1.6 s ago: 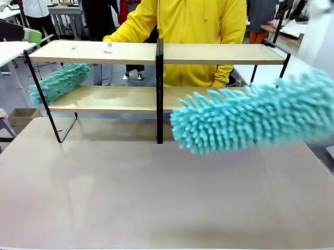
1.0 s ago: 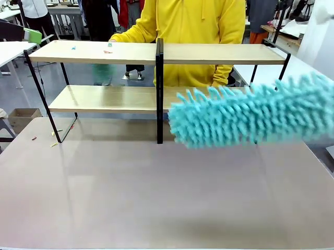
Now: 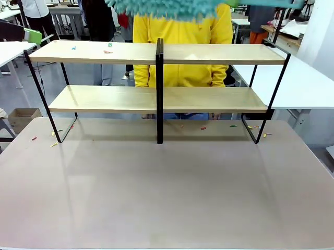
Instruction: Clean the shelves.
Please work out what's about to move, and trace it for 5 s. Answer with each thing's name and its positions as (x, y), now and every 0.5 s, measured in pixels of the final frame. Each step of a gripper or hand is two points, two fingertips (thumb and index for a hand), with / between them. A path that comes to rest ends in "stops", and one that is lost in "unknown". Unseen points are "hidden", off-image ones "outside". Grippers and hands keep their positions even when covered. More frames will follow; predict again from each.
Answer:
turquoise microfiber duster with handle: (190, 2) (176, 10) (161, 18) (147, 22) (134, 26) (128, 34) (111, 39) (97, 47) hidden hidden hidden
teal fluffy duster: hidden hidden (169, 106) (180, 107) (197, 108) (239, 108) (230, 97) (186, 102) (200, 98) (214, 95) hidden
small blue clip: (74, 48) (74, 48) (74, 48) (74, 48) (74, 48) (74, 48) (74, 48) hidden hidden (38, 171) (38, 171)
small light green clip: (110, 45) (110, 45) (110, 45) (110, 45) (110, 45) (110, 45) hidden hidden hidden (92, 168) (92, 168)
small coral clip: (108, 52) (108, 52) (108, 52) (108, 52) (108, 52) (108, 52) (101, 54) hidden hidden (118, 157) (118, 157)
small red clip: (204, 128) (204, 128) (204, 128) (204, 128) (204, 128) hidden hidden (245, 123) (247, 123) (249, 123) (250, 123)
right gripper: (232, 7)/(231, 3) (210, 17)/(209, 12) (188, 26)/(188, 22) (165, 33)/(168, 29) (146, 40)/(151, 37) (140, 47)/(145, 44) (126, 51)/(129, 47) (131, 56)/(133, 52) outside outside outside
hand on the left: (151, 116)/(148, 120) (153, 97)/(151, 101) (159, 82)/(156, 86) (177, 83)/(173, 87) (197, 83)/(192, 87) (226, 82)/(223, 87) (217, 76)/(214, 80) (193, 79)/(187, 82) (200, 77)/(195, 80) (207, 75)/(203, 79) (198, 82)/(194, 87)
hand on the right: (212, 115)/(214, 120) (210, 113)/(210, 117) (210, 109)/(208, 113) (219, 97)/(217, 102) (226, 87)/(226, 93) (229, 87)/(229, 93) (229, 90)/(229, 95) (228, 89)/(228, 95) (228, 88)/(228, 94) (228, 88)/(228, 94) (225, 93)/(225, 99)

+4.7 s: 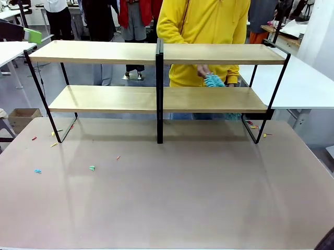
teal fluffy duster: (220, 93) hidden hidden hidden hidden hidden hidden hidden hidden hidden (167, 117)
left gripper: (41, 38)/(39, 40) (41, 38)/(39, 40) (41, 38)/(39, 40) (41, 38)/(39, 40) (41, 38)/(39, 40) (41, 38)/(39, 40) (41, 38)/(39, 40) (41, 38)/(39, 40) (41, 38)/(39, 40) (50, 47)/(46, 49) (83, 86)/(73, 91)
hand on the left: (210, 74)/(206, 79) (189, 88)/(186, 93) (169, 102)/(165, 106) (149, 116)/(145, 120) (149, 115)/(146, 119) (153, 114)/(150, 118) (161, 113)/(159, 118) (167, 114)/(165, 119) stops
hand on the right: (229, 87)/(229, 94) (223, 97)/(223, 102) (216, 106)/(218, 111) (210, 115)/(212, 119) (210, 113)/(211, 118) (212, 112)/(211, 116) (216, 112)/(213, 116) (219, 112)/(216, 116) stops

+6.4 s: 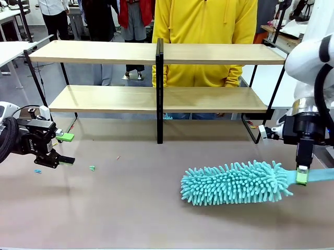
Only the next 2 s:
turquoise microfiber duster with handle: (253, 182) (250, 185) (248, 187) stops
right gripper: (301, 184)/(299, 179) (301, 152)/(298, 159) (301, 120)/(298, 139) (301, 111)/(296, 134) (299, 115)/(296, 137)

